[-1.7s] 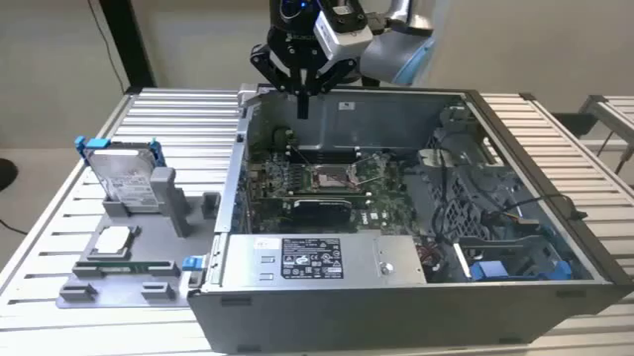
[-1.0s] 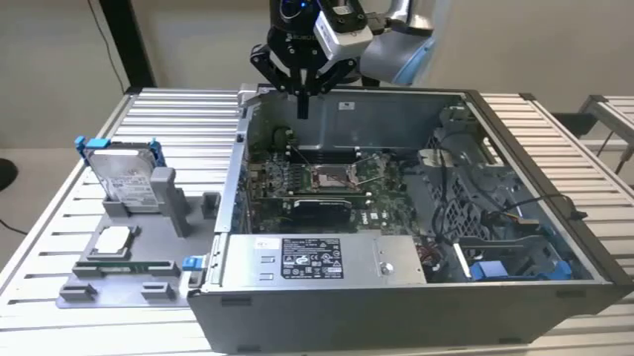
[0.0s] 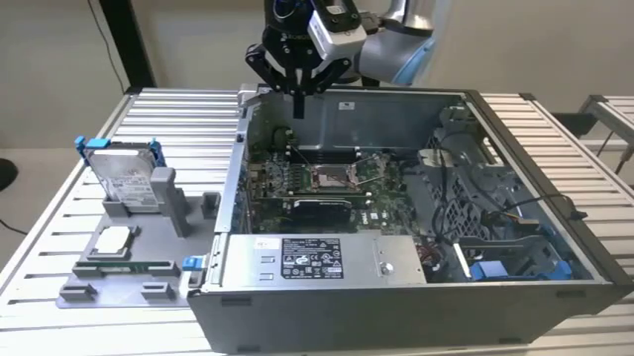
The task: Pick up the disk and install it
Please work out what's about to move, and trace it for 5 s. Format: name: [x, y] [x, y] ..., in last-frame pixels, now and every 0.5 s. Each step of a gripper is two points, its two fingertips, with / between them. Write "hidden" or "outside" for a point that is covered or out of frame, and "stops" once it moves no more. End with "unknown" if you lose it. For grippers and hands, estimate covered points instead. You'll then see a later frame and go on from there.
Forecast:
black robot gripper: [296, 118]/[301, 118] [291, 117]/[296, 117] [284, 116]/[289, 116] [277, 114]/[282, 114] [268, 112]/[273, 112] [256, 112]/[261, 112] [241, 111]/[246, 111] [228, 109]/[233, 109] [216, 108]/[221, 108] [203, 106]/[208, 106] [190, 103]/[195, 103]

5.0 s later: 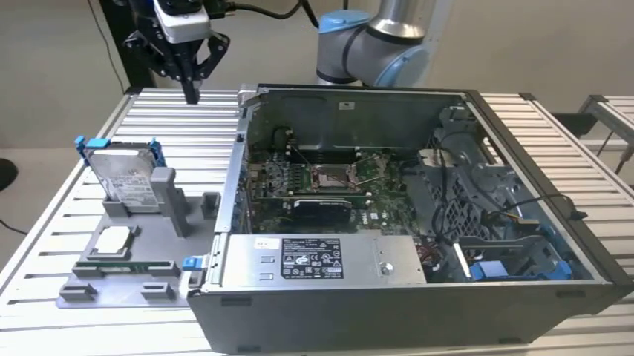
black robot gripper: [190, 103]/[195, 103] [176, 103]/[181, 103] [164, 105]/[169, 105] [155, 107]/[160, 107] [146, 108]/[151, 108] [138, 110]/[142, 110] [130, 112]/[134, 112] [125, 113]/[130, 113] [125, 113]/[130, 113] [125, 113]/[130, 113] [115, 113]/[120, 113]

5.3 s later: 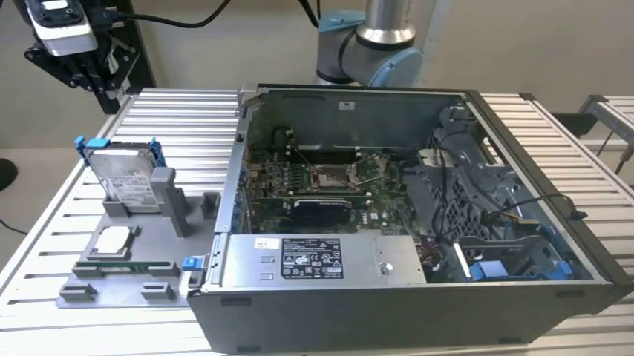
black robot gripper: [109, 113]/[114, 113] [100, 114]/[105, 114] [92, 115]/[97, 115] [86, 117]/[91, 117] [82, 119]/[87, 119] stops

